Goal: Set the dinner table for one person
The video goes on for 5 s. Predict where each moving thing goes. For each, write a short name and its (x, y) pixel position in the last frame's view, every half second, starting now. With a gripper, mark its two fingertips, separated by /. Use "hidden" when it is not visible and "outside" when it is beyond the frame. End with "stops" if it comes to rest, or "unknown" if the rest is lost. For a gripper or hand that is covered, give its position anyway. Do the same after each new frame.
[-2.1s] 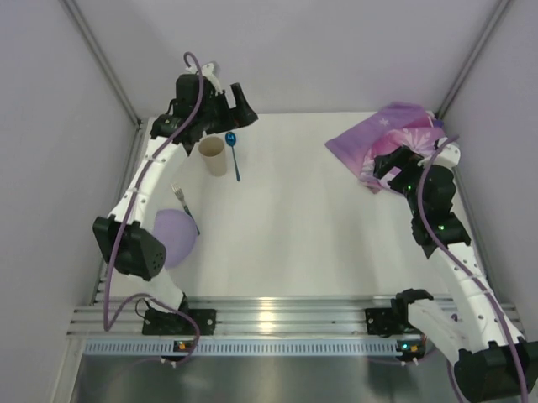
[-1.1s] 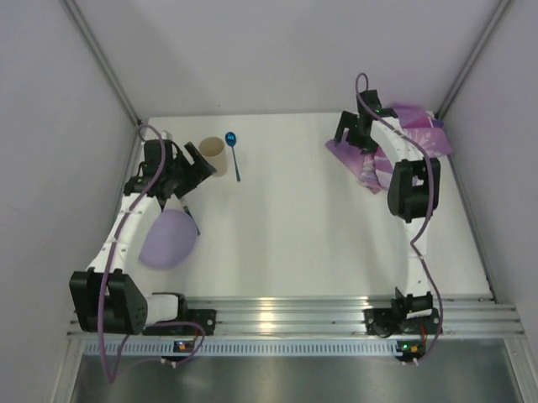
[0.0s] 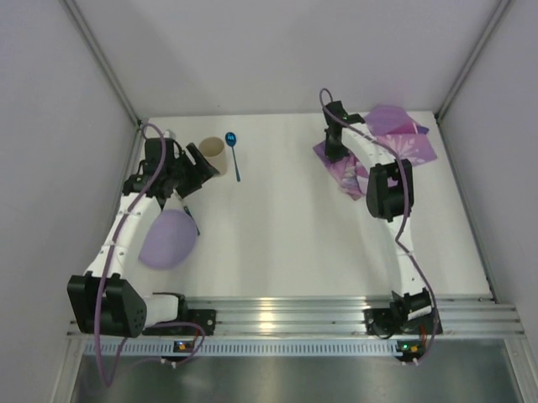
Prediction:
pink and purple printed placemat: (377, 152) (306, 207) (277, 232) (277, 232) (277, 231) (281, 229) (296, 225) (305, 222) (303, 231) (297, 241) (297, 242)
robot's left gripper: (202, 185)/(218, 172) (209, 209)/(225, 198) (215, 246)/(232, 236) (221, 281)/(239, 272) (241, 274)/(253, 269) (252, 268)/(252, 268) (236, 252)/(236, 252) (218, 254)/(218, 254) (216, 273)/(216, 273) (201, 241)/(224, 224) (229, 232)/(252, 223)
robot's right gripper: (332, 162)/(332, 162) (275, 227)/(284, 225) (300, 231)/(331, 227) (331, 262)/(362, 265) (326, 253)/(351, 265) (323, 240)/(324, 240) (388, 230)/(388, 230) (410, 258)/(410, 258) (412, 266)/(412, 266) (411, 217)/(431, 244) (365, 216)/(366, 217)

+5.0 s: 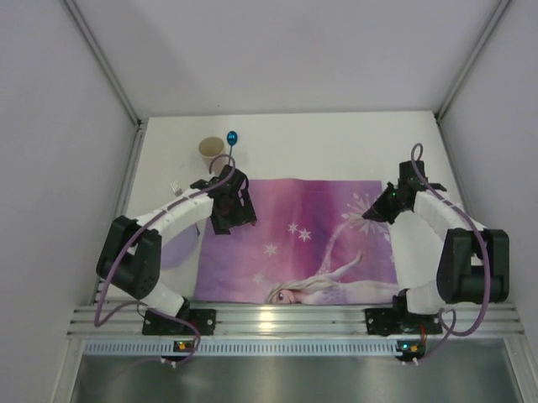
pink and purple printed placemat: (297, 242) (305, 227) (310, 218) stops
beige cup: (214, 156) (214, 156) (214, 156) (214, 156) (214, 156) (214, 156) (214, 155) (219, 146) (252, 147) (276, 167) (304, 168)
robot's left gripper: (230, 232)/(253, 224) (245, 224)/(266, 217) (249, 213)/(270, 206) (248, 212)/(269, 204) (216, 154)/(239, 142) (188, 163)/(209, 151) (196, 162)/(205, 157) (201, 143)/(201, 143) (249, 150)/(250, 150) (263, 164)/(263, 164) (251, 155)/(273, 153)
robot's right gripper: (364, 216)/(365, 216) (362, 200)/(362, 200) (379, 197)/(379, 197) (372, 190)/(379, 196) (349, 157)/(371, 169) (346, 176)/(369, 186) (346, 180)/(369, 190) (327, 164)/(349, 172) (269, 147)/(290, 151) (281, 169)/(291, 170) (305, 173)/(305, 173)

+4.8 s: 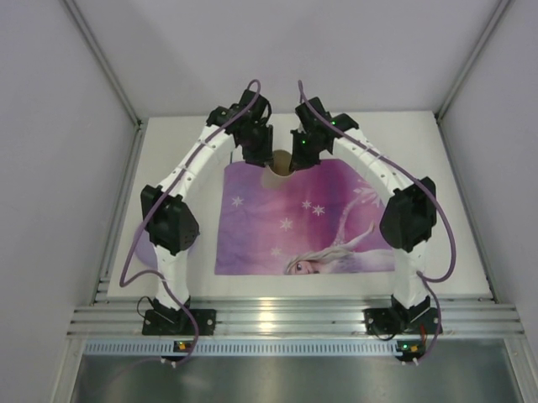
beige cup: (277, 169) (335, 166) (368, 160) (371, 167) stops
blue spoon: (231, 149) (231, 149) (231, 149) (231, 149) (231, 149) (231, 149) (231, 149) (230, 148) (211, 138) (234, 124) (268, 134)
robot's left gripper: (263, 165)/(271, 164) (245, 156)/(267, 153) (240, 160)/(262, 156) (232, 156)/(253, 151) (223, 152)/(244, 147) (228, 153)/(244, 150) (228, 146)/(236, 144) (229, 147)/(229, 147) (209, 132)/(209, 132) (237, 120)/(237, 120) (272, 128)/(272, 128)
robot's right gripper: (292, 170)/(292, 170) (350, 167)/(350, 167) (382, 161)/(383, 161) (371, 169)/(393, 174) (374, 140)/(404, 149) (377, 158)/(408, 168) (374, 179)/(405, 189) (368, 178)/(398, 189) (365, 166)/(395, 175) (318, 154)/(345, 158) (289, 164)/(312, 170)

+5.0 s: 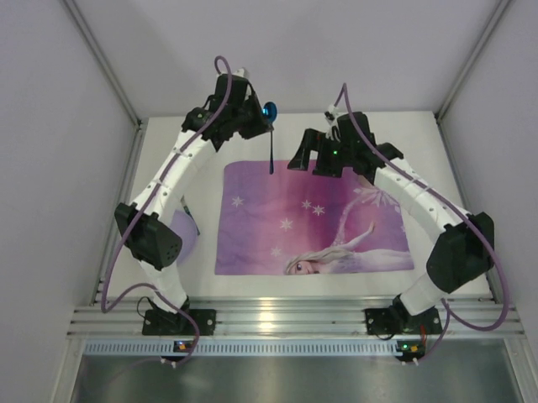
blue spoon: (271, 134) (273, 144) (276, 146) (284, 151) (343, 195) (359, 219) (370, 221) stops
robot's left gripper: (272, 128)/(272, 128) (274, 138)/(274, 138) (277, 140)/(277, 140) (271, 144)/(285, 141) (247, 179)/(274, 174) (243, 183)/(271, 178) (242, 184)/(269, 179) (220, 175)/(246, 167) (178, 189)/(202, 178) (177, 201)/(198, 193) (181, 208)/(191, 204)
robot's right gripper: (288, 166)/(311, 171) (282, 159)/(304, 164) (267, 167)/(284, 172) (277, 177)/(278, 177) (337, 219)/(337, 219) (355, 242)/(355, 242) (364, 238)/(380, 241) (370, 218)/(392, 222) (350, 214)/(372, 216) (348, 217)/(370, 218) (347, 218)/(369, 219)

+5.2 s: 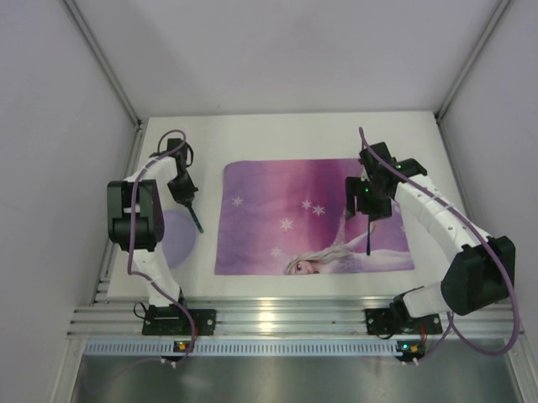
fork with teal handle: (189, 207) (206, 200) (254, 206) (247, 217) stops
lavender plate: (166, 239) (166, 239) (166, 239) (166, 239) (166, 239) (165, 240) (161, 240) (158, 234) (212, 210) (287, 203) (307, 212)
robot's left gripper: (188, 205)/(189, 205) (193, 179)/(194, 179) (254, 205)/(255, 205) (246, 211)/(248, 211) (225, 206)/(244, 203) (195, 243)/(214, 239) (184, 239)/(200, 235) (187, 228)/(187, 228) (253, 169)/(253, 169) (323, 215)/(323, 215) (325, 233)/(331, 237)
robot's right gripper: (347, 218)/(369, 219) (347, 210)/(369, 211) (349, 205)/(371, 206) (353, 205)/(376, 206) (354, 206)/(377, 207) (348, 210)/(370, 211) (348, 214)/(371, 215) (349, 215)/(371, 215) (356, 197)/(379, 199) (370, 204)/(394, 206) (378, 209)/(404, 212)

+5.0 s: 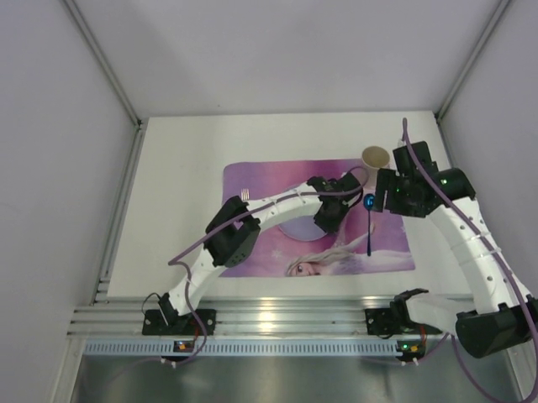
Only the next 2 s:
robot's left gripper: (327, 231)/(331, 234) (323, 229)/(344, 240) (270, 196)/(301, 208) (162, 205)/(196, 196) unknown
robot's right gripper: (378, 208)/(403, 212) (386, 213)/(411, 220) (391, 209)/(421, 218) (397, 218)/(424, 232) unknown

